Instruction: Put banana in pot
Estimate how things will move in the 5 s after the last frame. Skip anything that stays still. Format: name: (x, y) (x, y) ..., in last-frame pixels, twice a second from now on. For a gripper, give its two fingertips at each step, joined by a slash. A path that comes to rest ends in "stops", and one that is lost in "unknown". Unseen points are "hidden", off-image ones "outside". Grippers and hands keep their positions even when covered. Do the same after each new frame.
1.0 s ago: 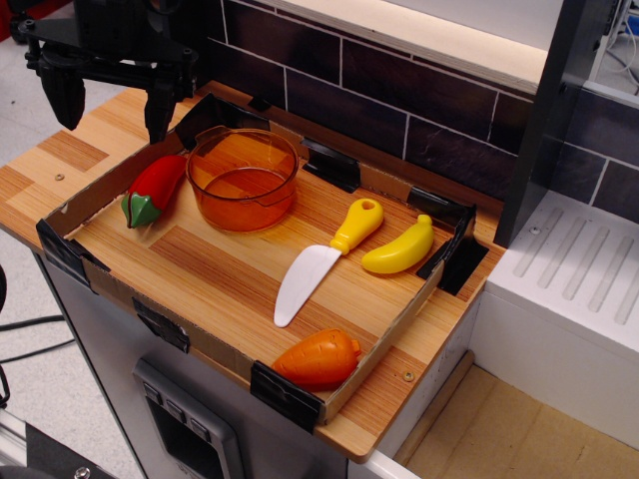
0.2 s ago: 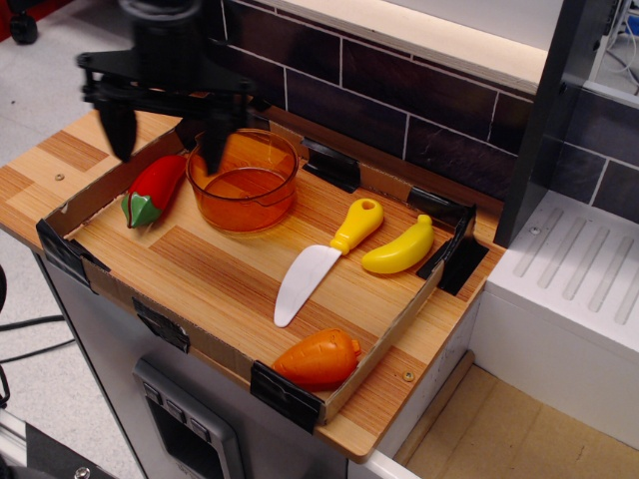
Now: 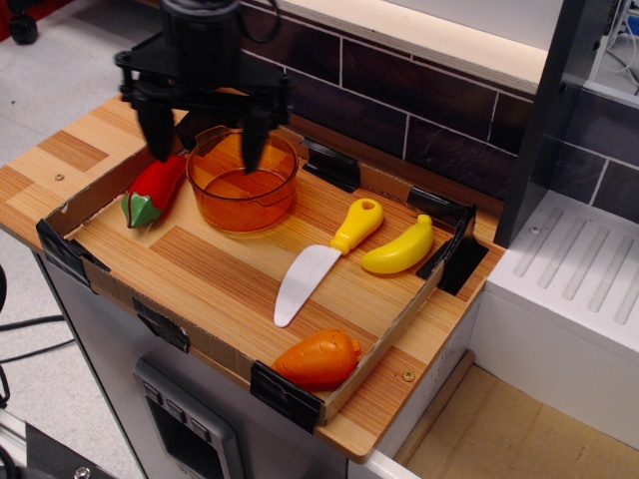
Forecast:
yellow toy banana: (401, 250) (401, 250) (401, 250) (401, 250) (402, 251) (405, 253) (410, 246) (398, 215) (299, 140) (232, 155) (235, 184)
black robot gripper: (162, 161)/(250, 173) (261, 190)/(348, 205) (338, 210)/(417, 229) (368, 224)/(446, 240) (374, 235)/(444, 250) (387, 242)/(443, 252) (399, 238)/(445, 244) (386, 207)/(430, 212) (286, 134)/(329, 135) (216, 145)/(261, 145) (212, 156)/(277, 154)

